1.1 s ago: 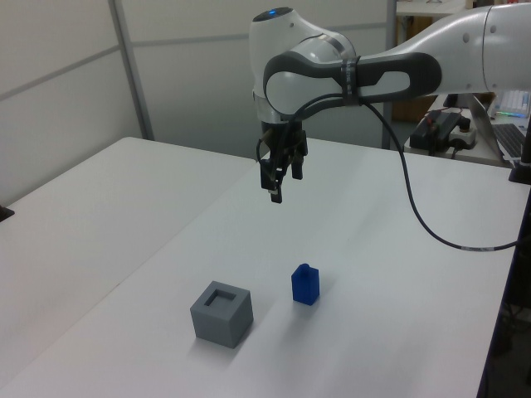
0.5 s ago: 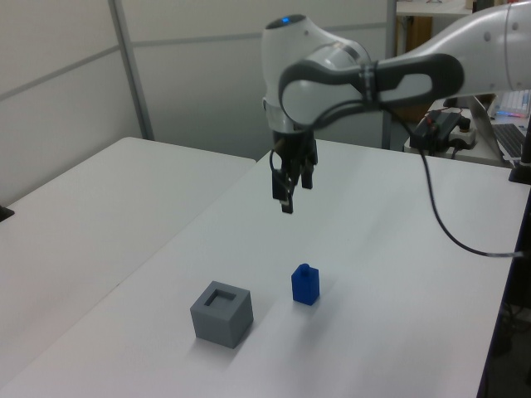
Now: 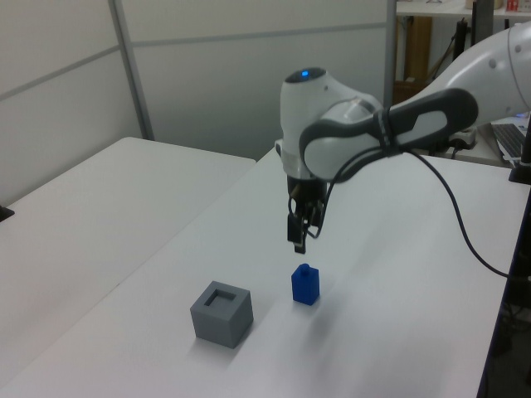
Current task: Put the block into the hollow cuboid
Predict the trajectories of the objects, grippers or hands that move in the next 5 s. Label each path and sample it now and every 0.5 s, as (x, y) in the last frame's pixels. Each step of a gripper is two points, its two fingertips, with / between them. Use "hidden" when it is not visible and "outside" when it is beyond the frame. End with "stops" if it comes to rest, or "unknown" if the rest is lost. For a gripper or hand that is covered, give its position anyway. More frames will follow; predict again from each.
blue block: (305, 284) (305, 284) (303, 282) (288, 268) (262, 242) (241, 258) (227, 276) (220, 287) stops
gripper: (316, 227)/(301, 252) (315, 258)/(301, 284) (314, 274)/(305, 292) (302, 256)/(295, 270) (274, 227)/(263, 238) (252, 250)/(238, 261) (233, 265)/(219, 277) (232, 274)/(217, 286) stops

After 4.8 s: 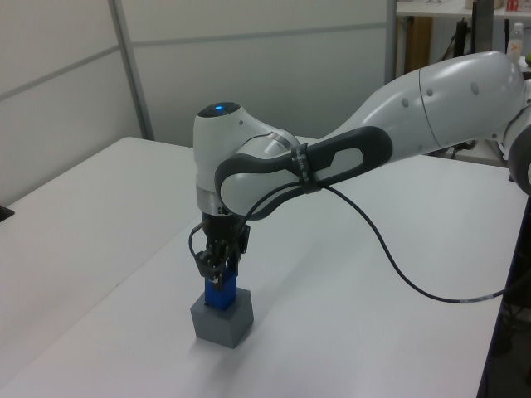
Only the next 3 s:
gripper: (231, 276)/(217, 289) (237, 271)/(213, 292) (237, 247)/(209, 268) (260, 229)/(237, 251) (292, 190)/(272, 209) (303, 177)/(283, 197) (310, 173)/(289, 193)

